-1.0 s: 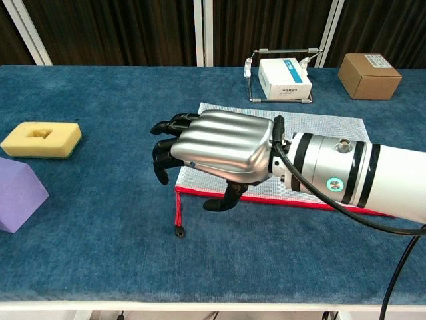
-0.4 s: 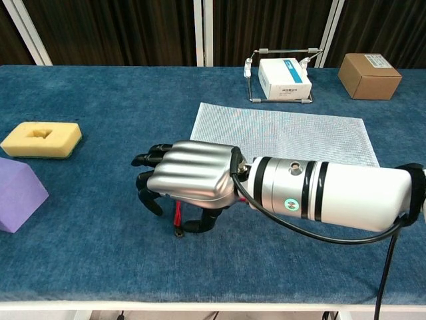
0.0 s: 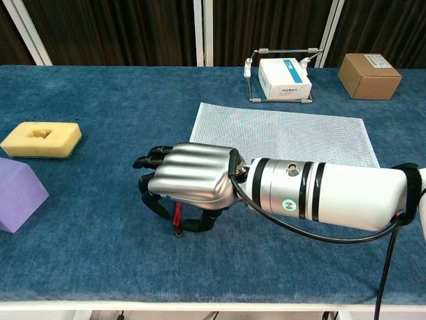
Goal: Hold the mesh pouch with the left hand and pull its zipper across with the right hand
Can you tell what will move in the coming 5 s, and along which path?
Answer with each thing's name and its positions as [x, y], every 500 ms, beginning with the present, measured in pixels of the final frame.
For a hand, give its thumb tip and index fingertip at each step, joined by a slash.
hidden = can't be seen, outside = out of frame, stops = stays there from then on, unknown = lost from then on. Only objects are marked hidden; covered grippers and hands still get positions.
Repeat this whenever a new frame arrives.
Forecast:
white mesh pouch with red zipper: [283, 158] [283, 158] [283, 158] [283, 158] [280, 160] [277, 163] [272, 164] [269, 164] [267, 165] [262, 163] [248, 151]
left robot hand: outside outside outside outside outside [77, 158]/[106, 112] [134, 170]/[162, 130] [162, 168]/[179, 140] [168, 167]/[173, 151] [163, 155]/[182, 130] [141, 129]/[153, 117]
right robot hand: [181, 225]/[170, 218] [178, 218]/[174, 216] [179, 218]/[174, 216] [177, 218]/[174, 215] [170, 197]/[167, 194] [152, 156]/[149, 152] [136, 139]/[132, 135] [129, 134]/[125, 128] [128, 132]/[124, 126] [146, 131]/[142, 125] [170, 126]/[166, 121]

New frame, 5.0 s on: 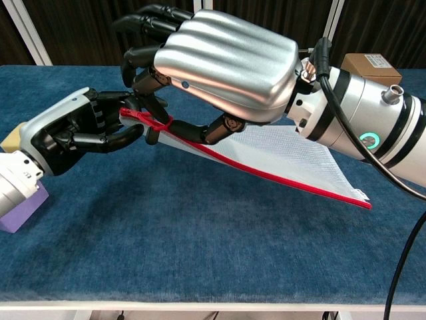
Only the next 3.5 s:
white mesh pouch with red zipper: [248, 151] [222, 134] [202, 127] [189, 125] [185, 125] [199, 143] [199, 166] [198, 171]
left robot hand: [141, 129]/[153, 117] [120, 101]/[126, 91] [102, 91]/[110, 89] [91, 93]/[99, 91] [89, 95]/[95, 93] [92, 105]/[97, 98] [51, 109]/[59, 66] outside
right robot hand: [170, 126]/[166, 121] [174, 123]/[170, 117] [205, 117]/[201, 112] [282, 136]/[278, 129] [343, 160]/[340, 154] [341, 173]/[338, 168] [339, 202]/[290, 137] outside

